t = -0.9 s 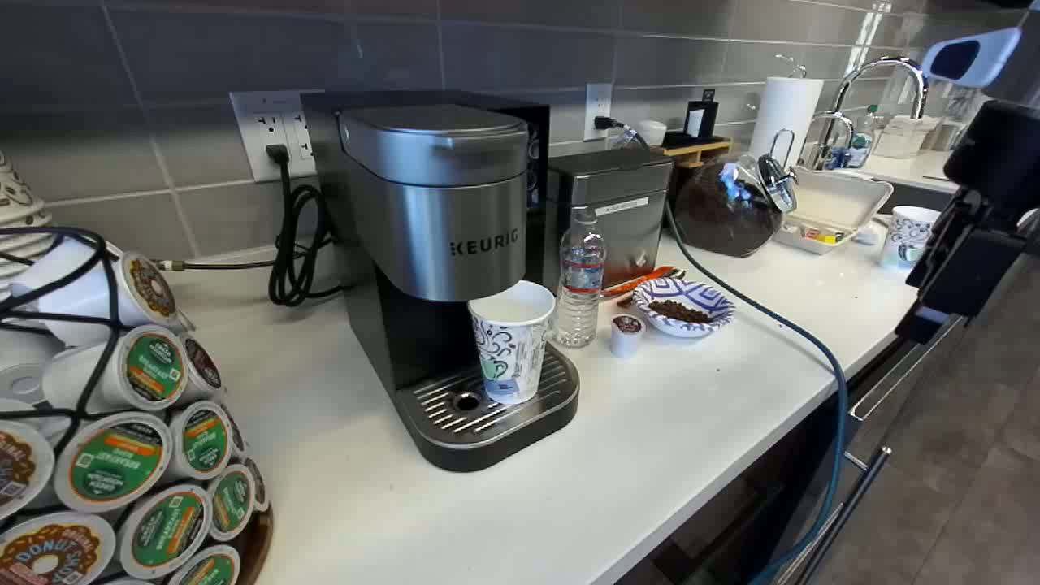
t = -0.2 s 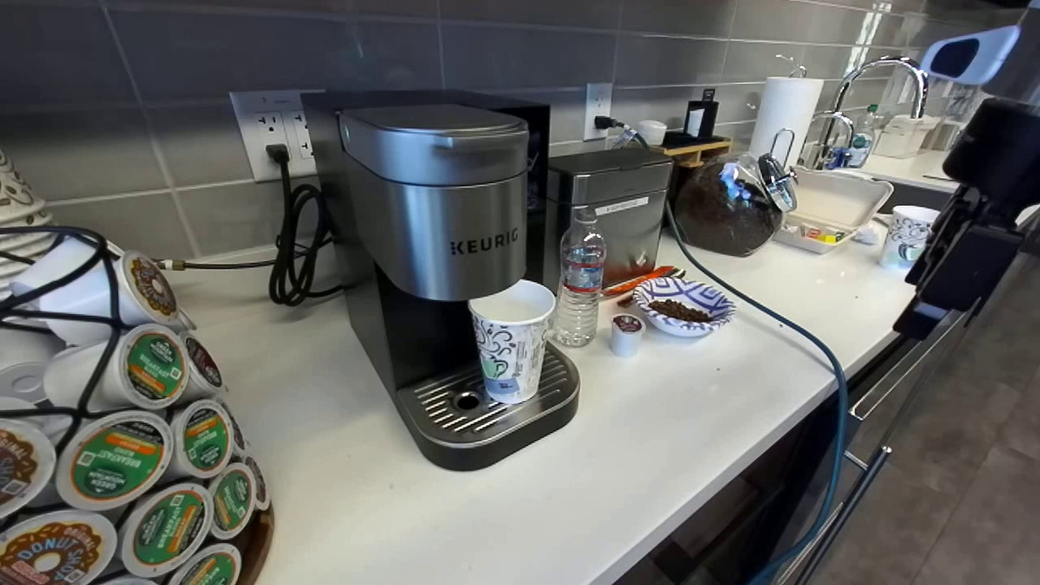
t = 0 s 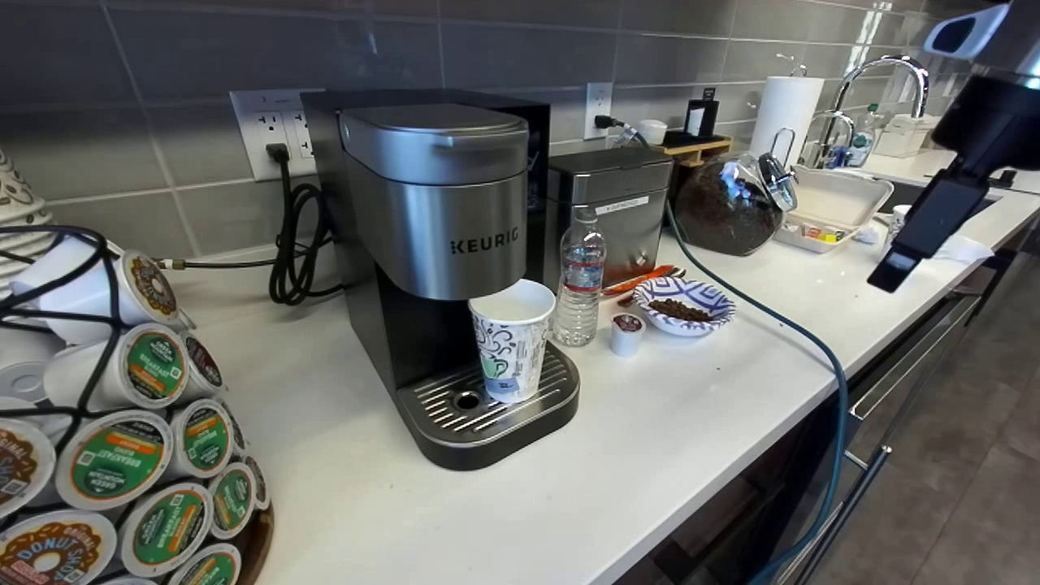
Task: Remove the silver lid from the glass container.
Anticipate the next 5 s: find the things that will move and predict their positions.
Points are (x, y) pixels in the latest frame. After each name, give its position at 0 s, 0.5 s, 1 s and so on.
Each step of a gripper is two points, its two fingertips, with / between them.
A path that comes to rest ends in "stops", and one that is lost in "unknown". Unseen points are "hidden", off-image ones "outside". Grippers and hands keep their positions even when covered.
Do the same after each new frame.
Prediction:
gripper: (898, 260)/(881, 291) (917, 181)/(900, 174) (929, 156)/(915, 140) (929, 149)/(913, 130) (898, 127)/(886, 85) (850, 177)/(825, 144) (827, 174)/(802, 140) (813, 190)/(787, 157) (811, 187)/(786, 153) (806, 189)/(782, 154) (801, 189)/(783, 162)

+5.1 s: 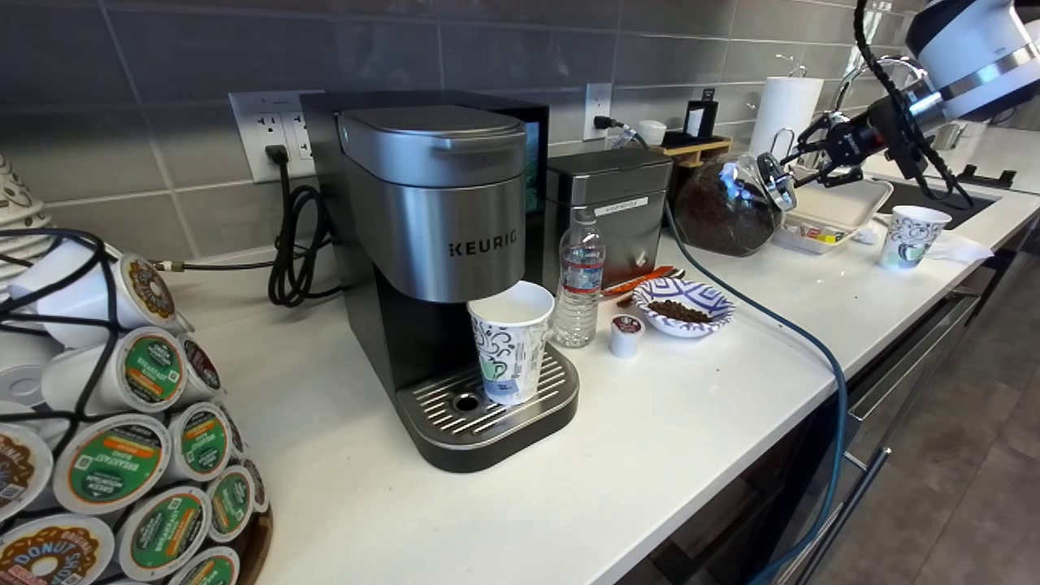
silver lid: (777, 184) (777, 182) (797, 171) (818, 165) (814, 171) (792, 181) (771, 191) (745, 204) (717, 219) (698, 246) (694, 267)
gripper: (796, 187)/(782, 166) (793, 186)/(782, 170) (813, 177)/(802, 160) (848, 168)/(837, 150) (835, 166)/(822, 152) (799, 165)/(785, 158) (798, 171)/(783, 164) (759, 215)/(749, 218) (719, 202)/(715, 214) (698, 228)/(692, 241) (697, 250)/(689, 262)

